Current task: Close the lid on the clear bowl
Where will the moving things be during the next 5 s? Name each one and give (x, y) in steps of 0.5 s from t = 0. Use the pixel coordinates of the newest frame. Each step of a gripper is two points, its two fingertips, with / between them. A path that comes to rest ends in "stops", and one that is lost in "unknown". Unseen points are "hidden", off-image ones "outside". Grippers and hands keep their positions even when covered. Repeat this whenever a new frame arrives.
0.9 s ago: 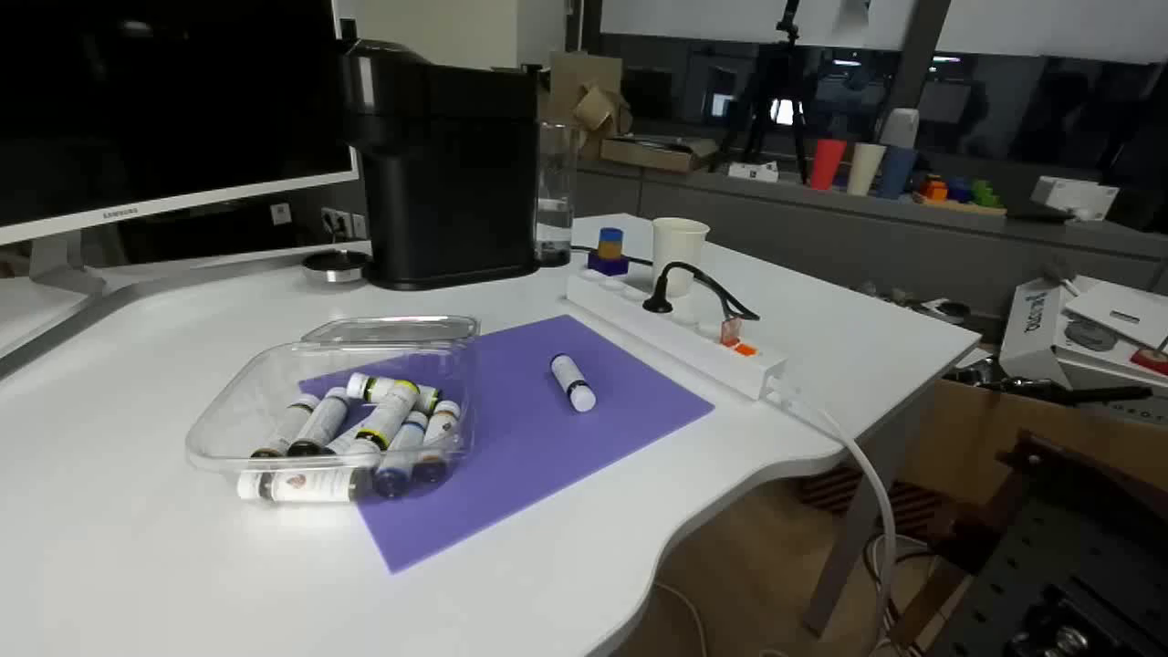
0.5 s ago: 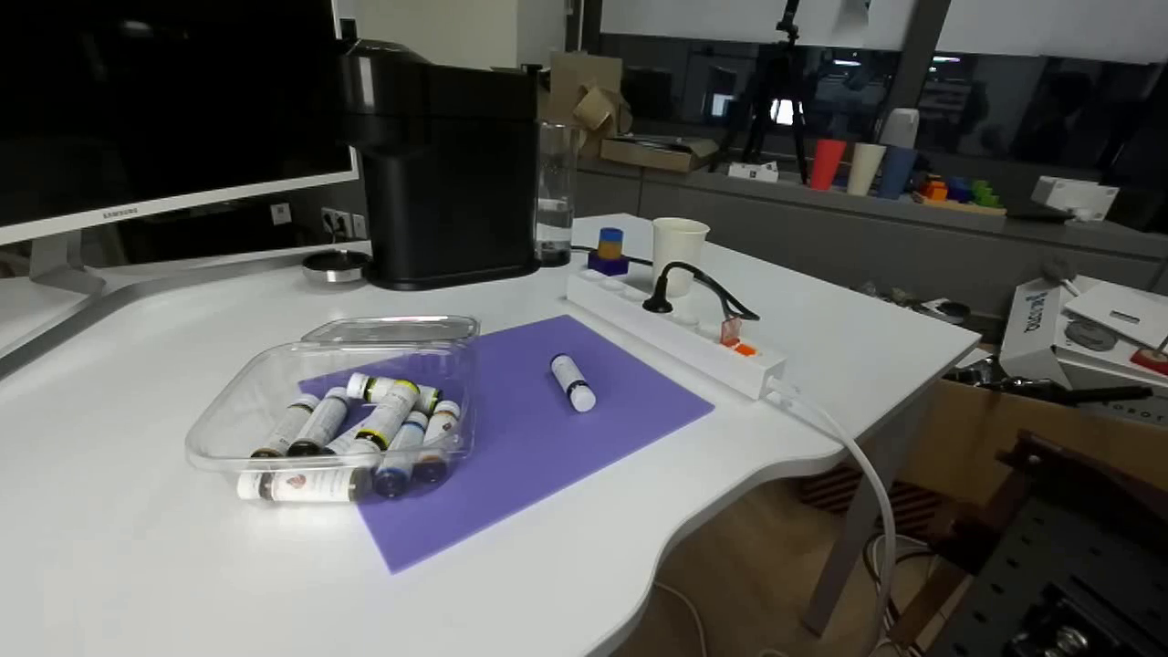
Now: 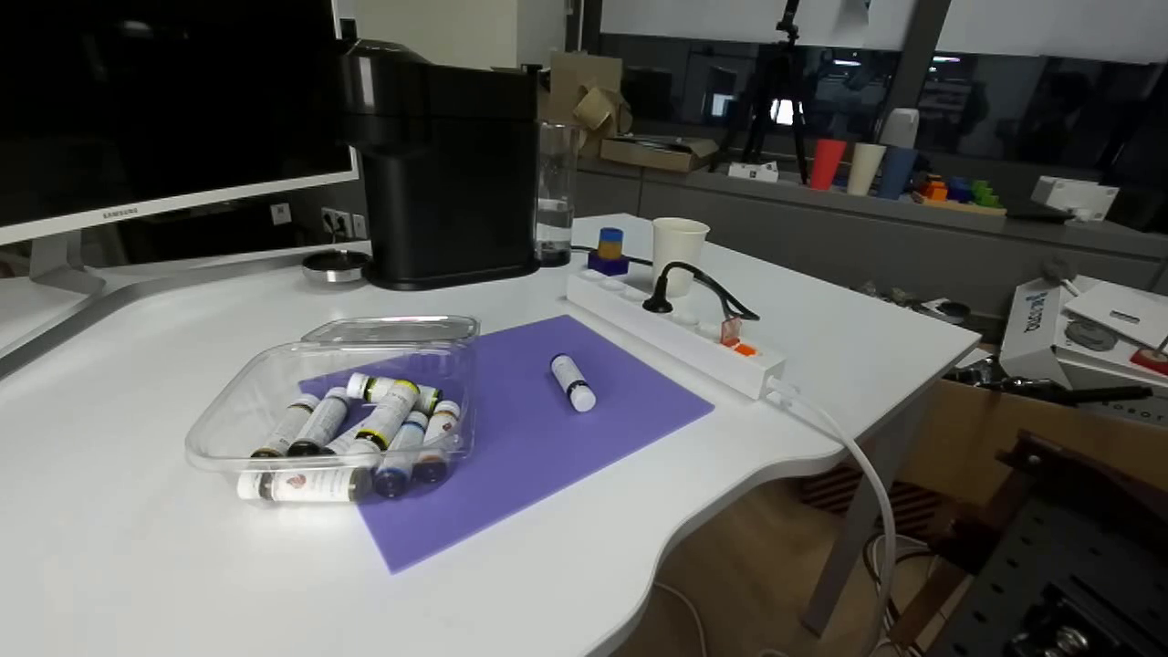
black two-finger gripper: outside (715, 37)/(783, 37) (638, 118)/(720, 119) (555, 206)/(653, 207) (494, 280)/(601, 283) (491, 318)/(590, 325) (491, 342)/(583, 352) (482, 332)/(572, 348) (445, 294)/(531, 324) (447, 302)/(534, 336) (433, 325)/(520, 363)

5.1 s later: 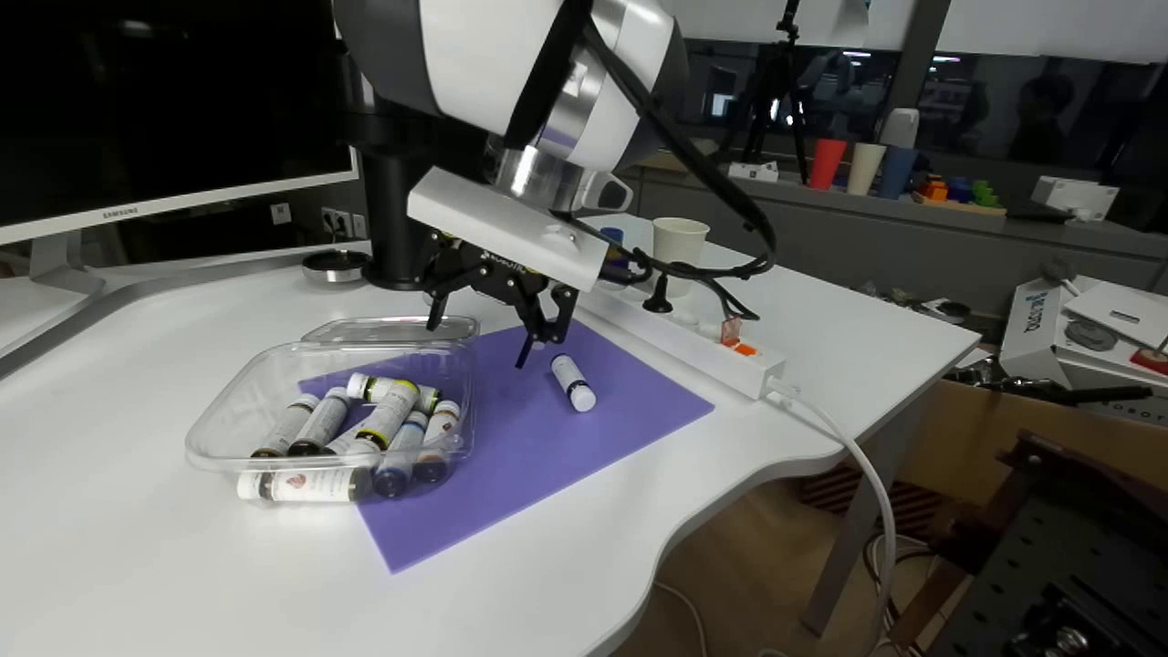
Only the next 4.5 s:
clear plastic hinged lid: (391, 332) (391, 332) (391, 332) (391, 332) (391, 321) (374, 292) (357, 262) (324, 252) (297, 256) (327, 389)
black two-finger gripper: (431, 328)/(518, 367) (433, 335)/(517, 376) (420, 321)/(502, 367) (403, 312)/(484, 362) (378, 277)/(456, 339) (363, 258)/(440, 312) (347, 239)/(424, 285) (323, 240)/(401, 279) (299, 245)/(383, 281) (299, 234)/(380, 255)

